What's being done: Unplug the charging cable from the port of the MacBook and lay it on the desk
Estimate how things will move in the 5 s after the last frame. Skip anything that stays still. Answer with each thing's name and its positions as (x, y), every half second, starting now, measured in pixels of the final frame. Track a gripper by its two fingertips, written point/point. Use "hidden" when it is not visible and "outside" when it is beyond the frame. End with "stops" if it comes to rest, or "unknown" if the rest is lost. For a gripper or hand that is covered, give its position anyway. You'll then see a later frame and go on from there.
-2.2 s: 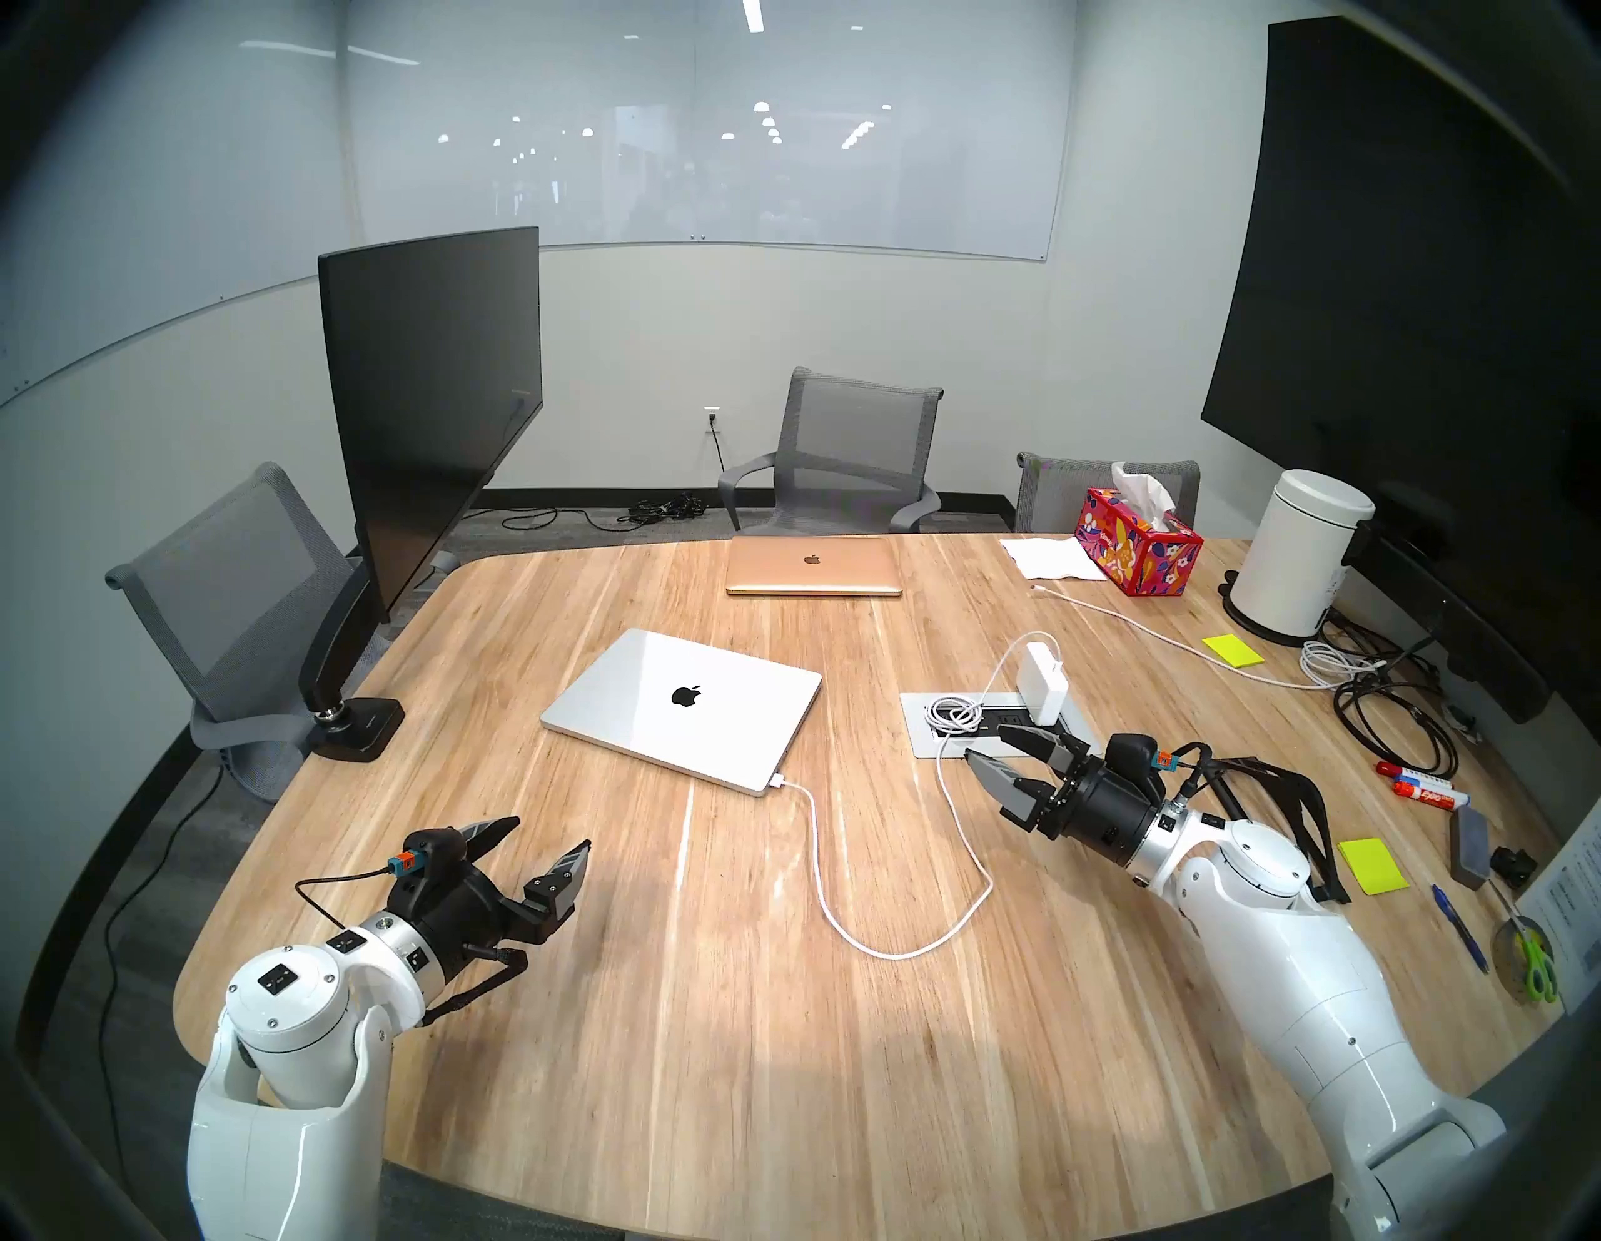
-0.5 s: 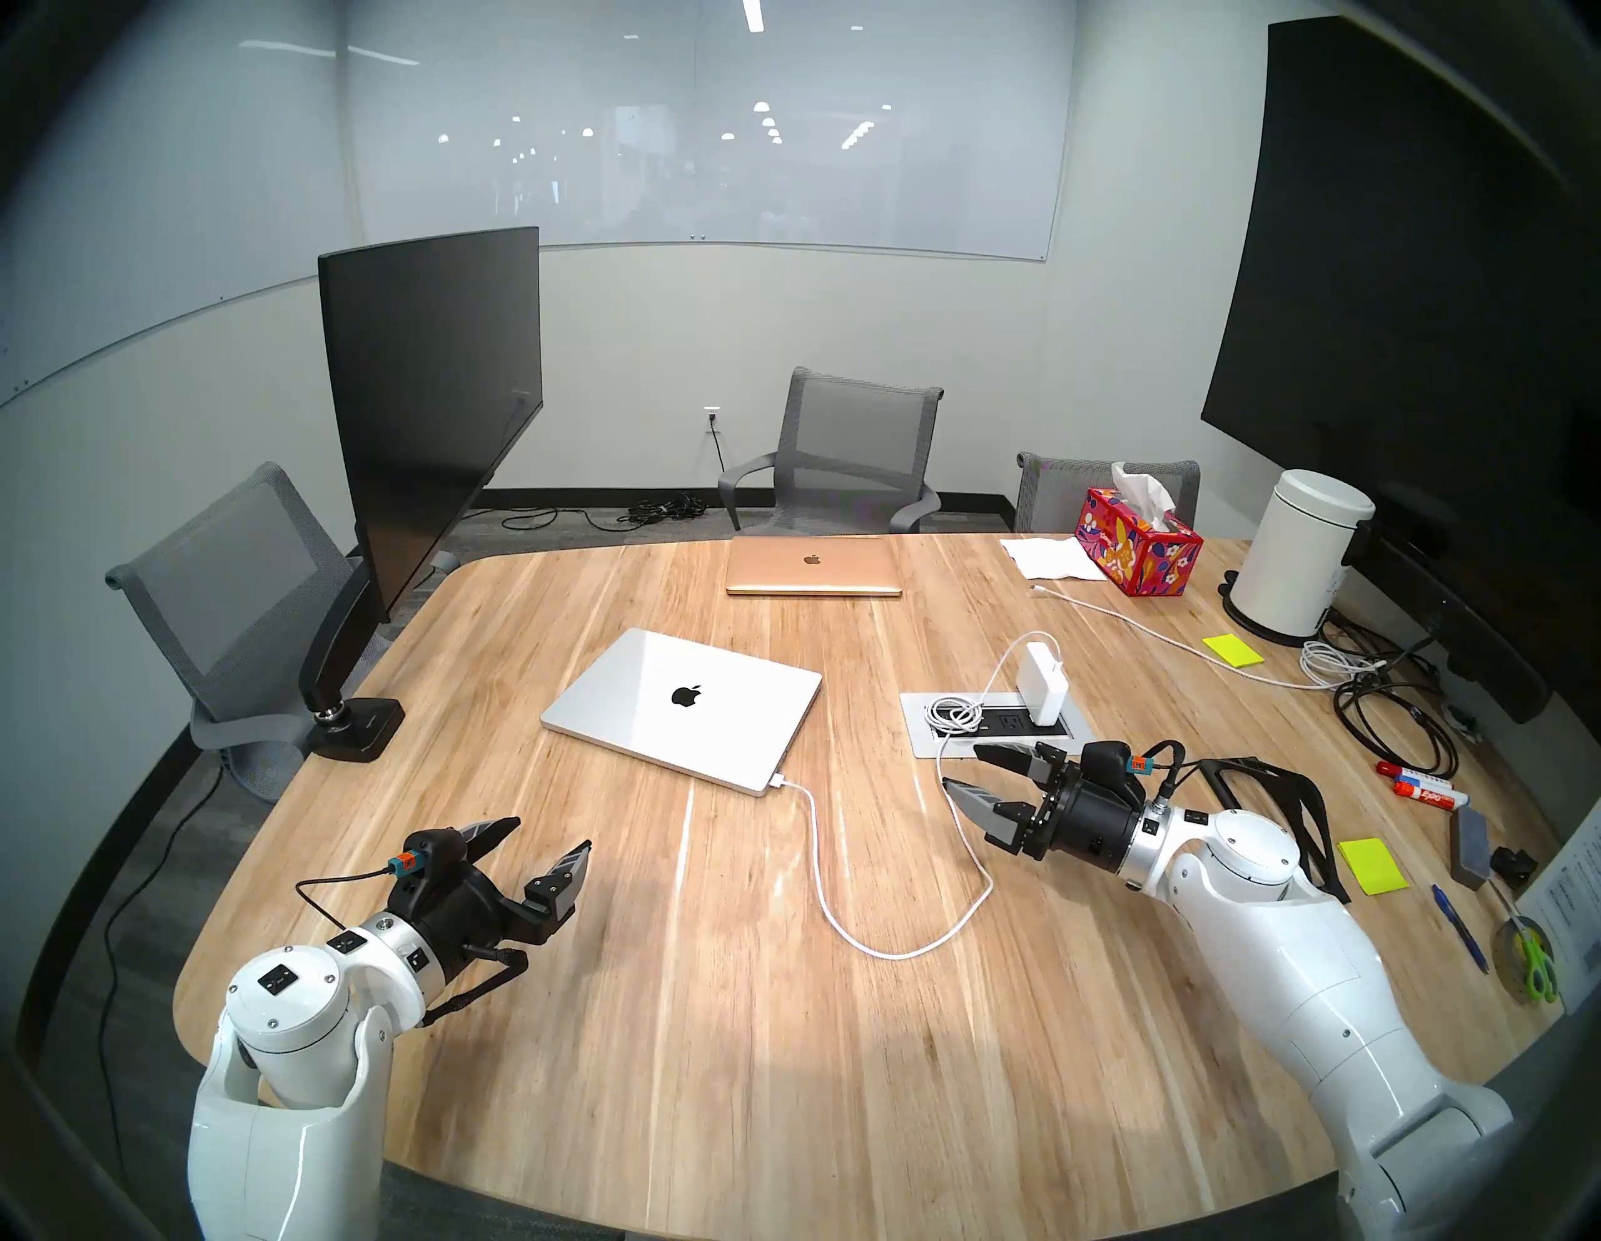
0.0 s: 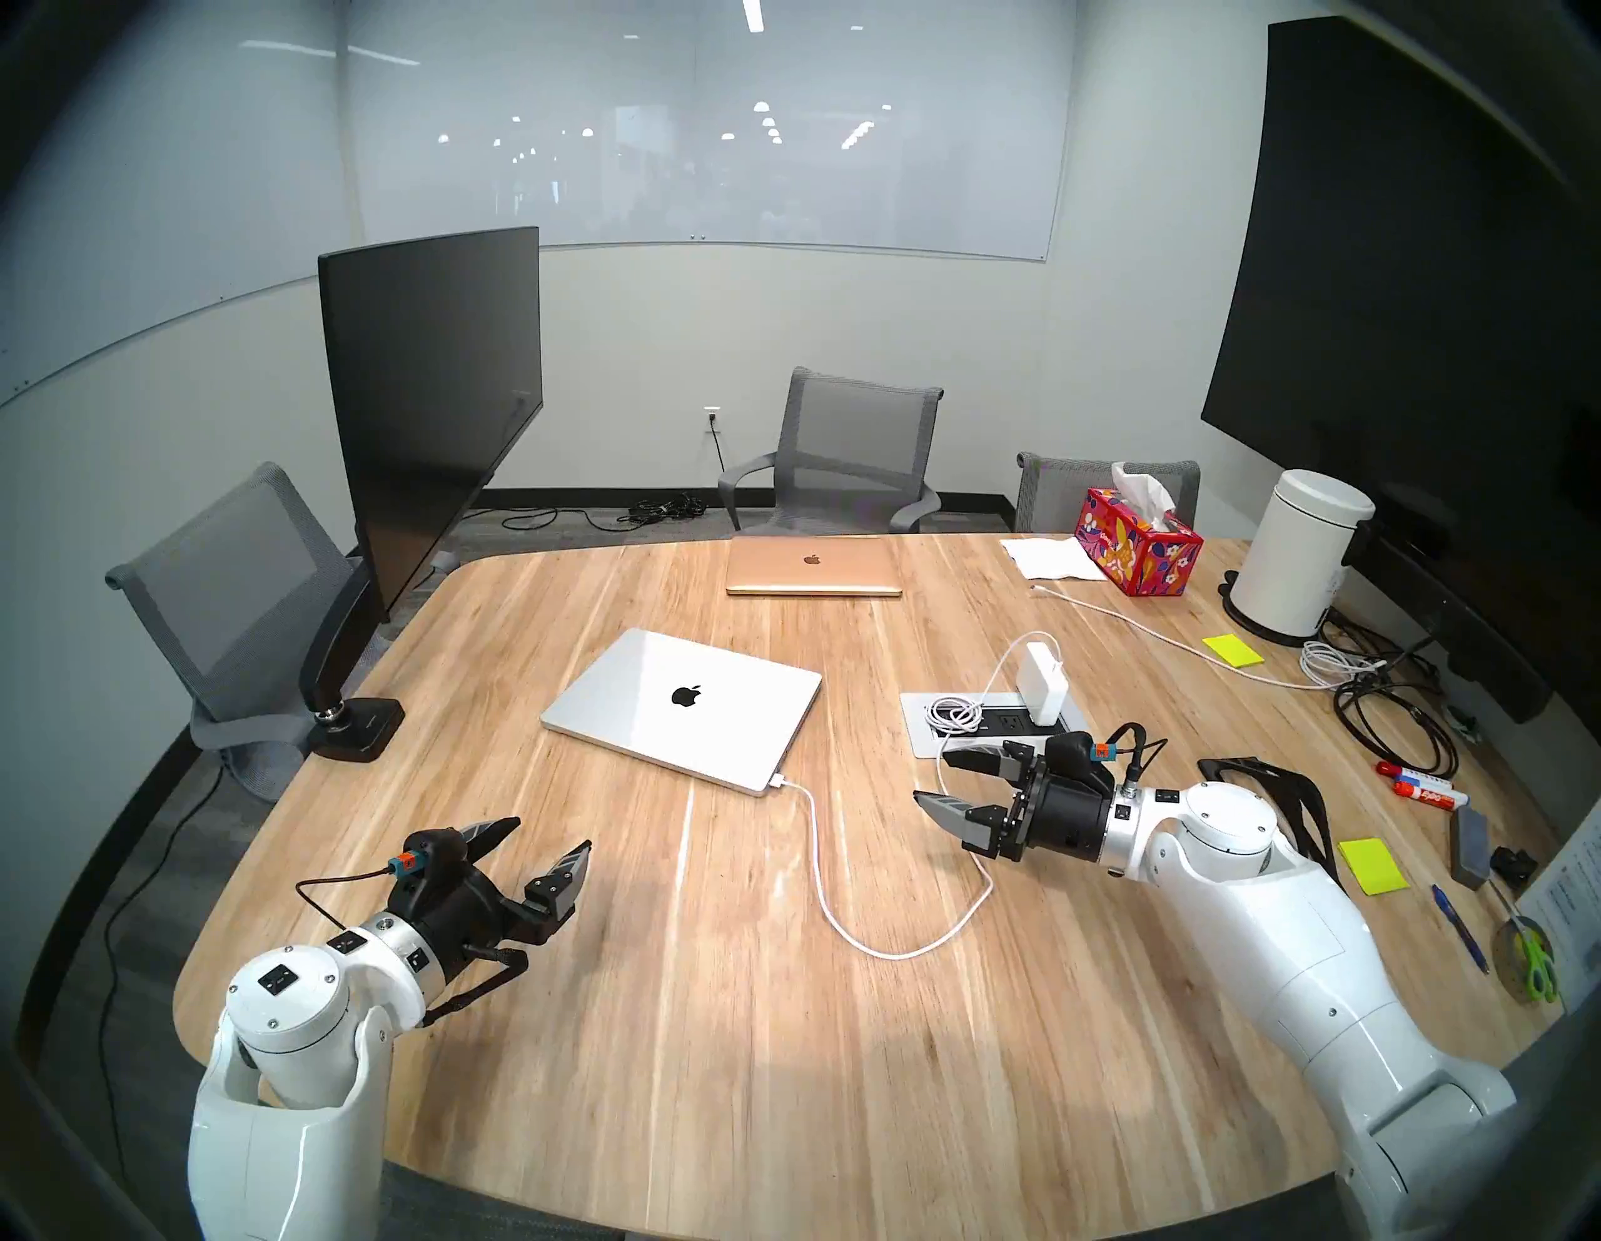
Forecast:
robot's right gripper: (940, 756)/(914, 795) (903, 754)/(876, 796) (882, 758)/(852, 801) (864, 750)/(834, 793) (842, 756)/(814, 801) (830, 769)/(803, 817) (826, 780)/(802, 828) (816, 779)/(793, 828) (811, 789)/(789, 841) (814, 782)/(791, 833) (809, 783)/(792, 820)

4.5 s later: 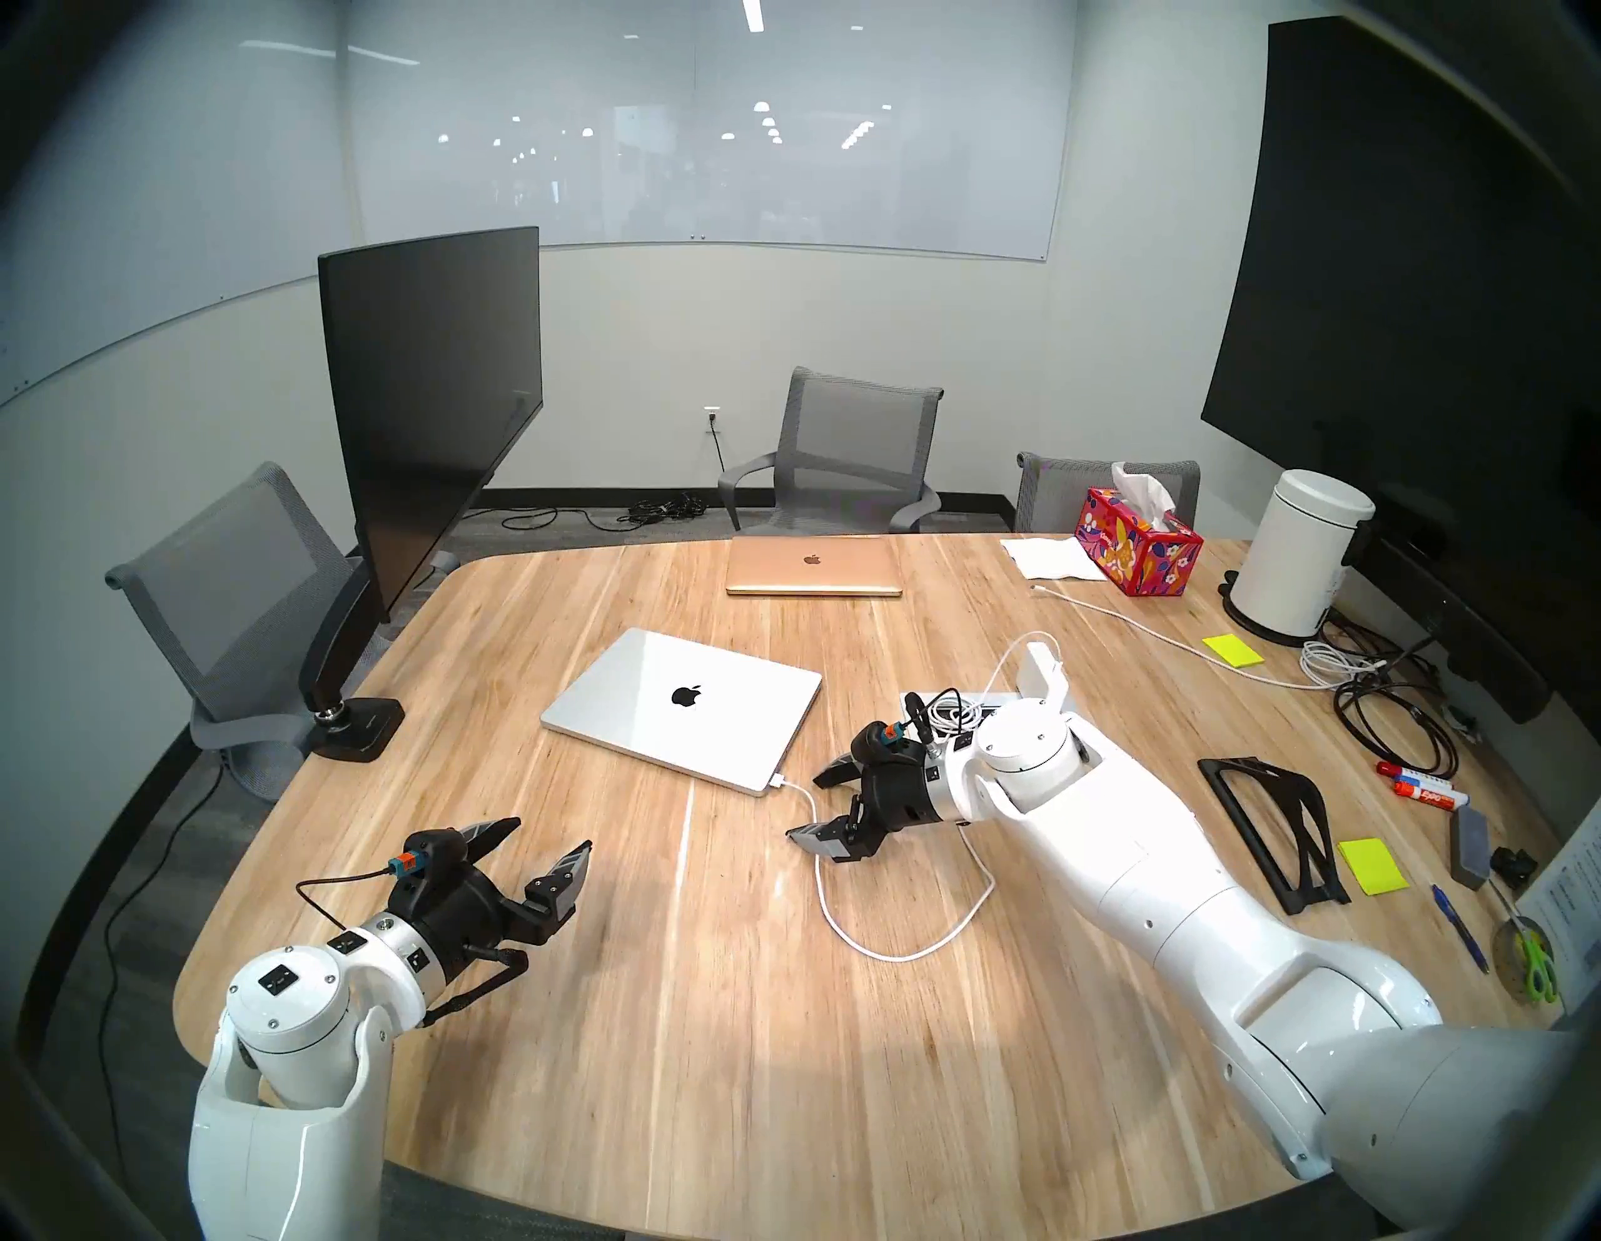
white charging cable: (913, 828) (919, 828) (924, 827) (926, 824) (926, 819) (932, 816) (946, 818) (954, 822) (959, 825) (968, 827) (977, 829)
robot's right gripper: (814, 782)/(791, 833) (809, 783)/(792, 820) (806, 793)/(799, 806) (803, 791)/(802, 793) (800, 772)/(799, 774) (818, 770)/(817, 772) (845, 778)/(844, 779) (858, 785)/(857, 786) (865, 790)/(864, 792) (890, 795)/(889, 796) (907, 795)/(905, 798)

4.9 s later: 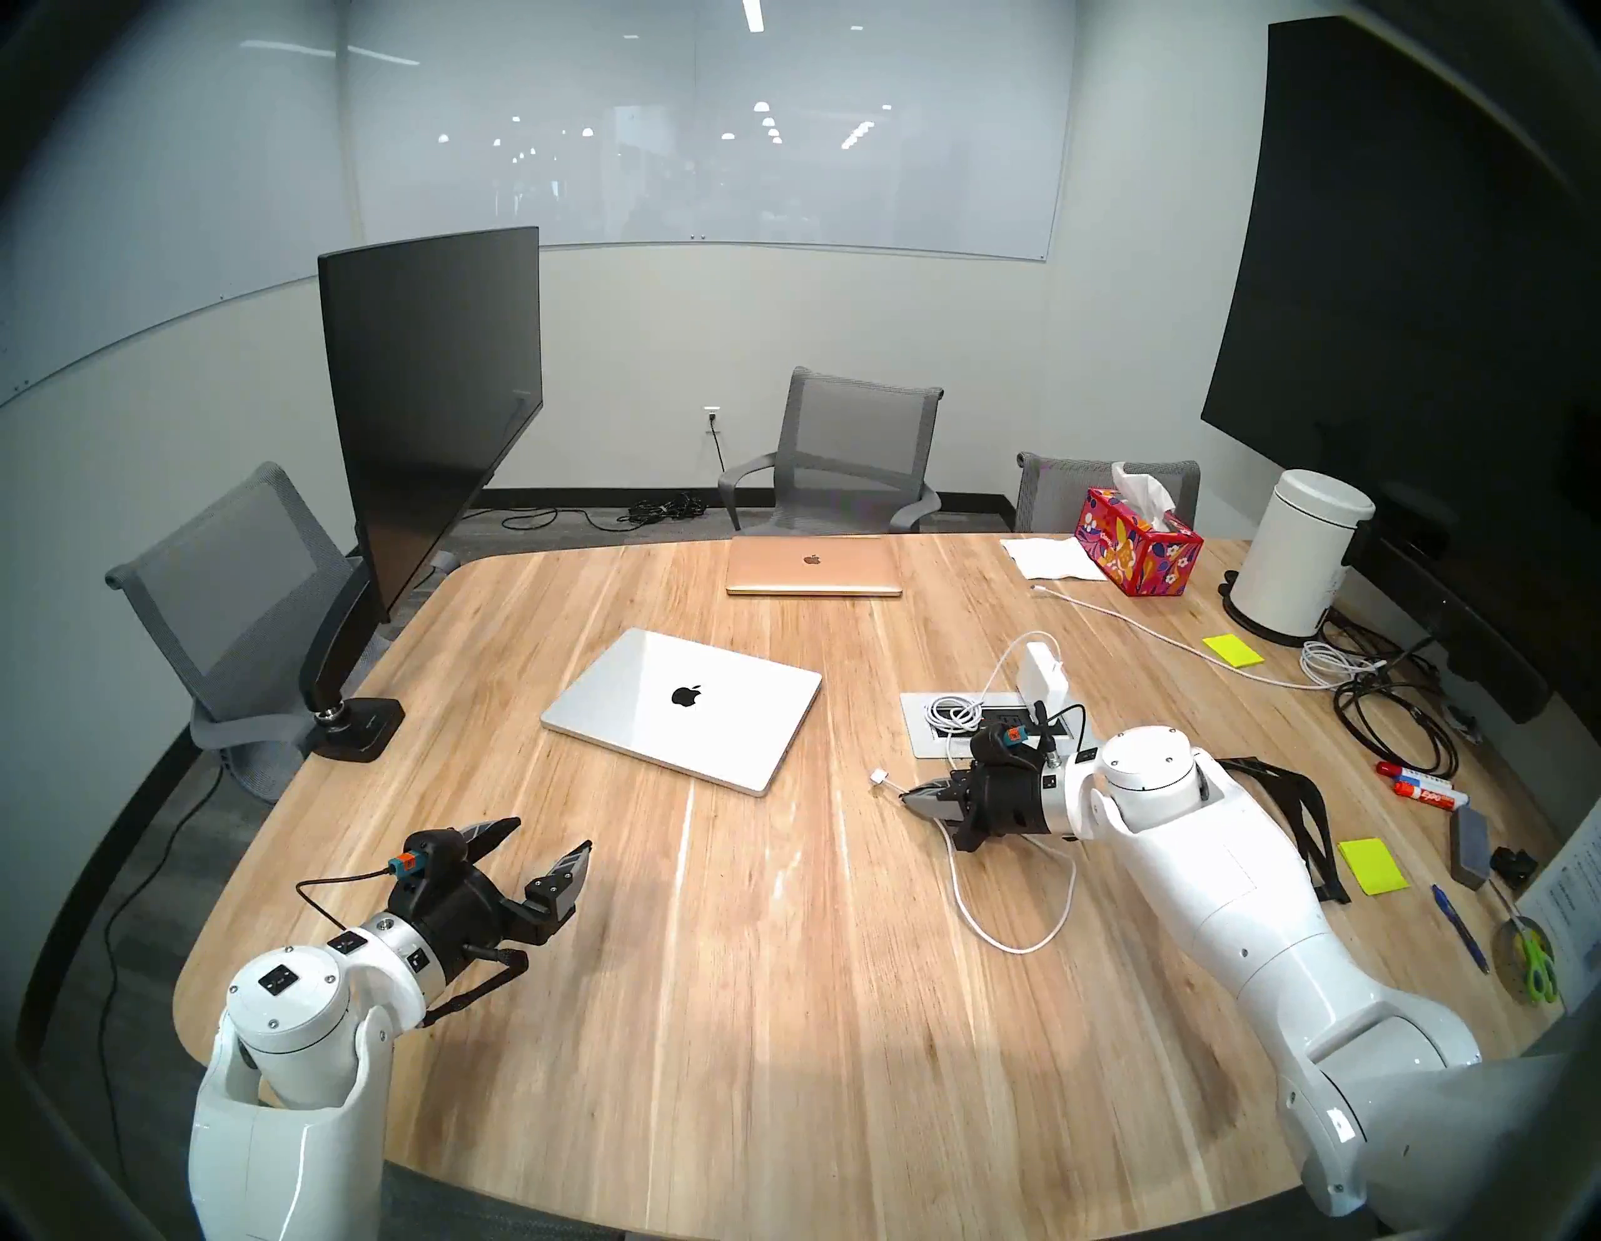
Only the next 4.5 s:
robot's right gripper: (904, 797)/(903, 798) (914, 791)/(908, 800) (922, 782)/(911, 800) (936, 761)/(909, 802) (947, 709)/(919, 747) (989, 661)/(955, 686) (1027, 654)/(982, 670) (1055, 669)/(1001, 676) (1059, 665)/(1009, 669) (1058, 661)/(1009, 664)

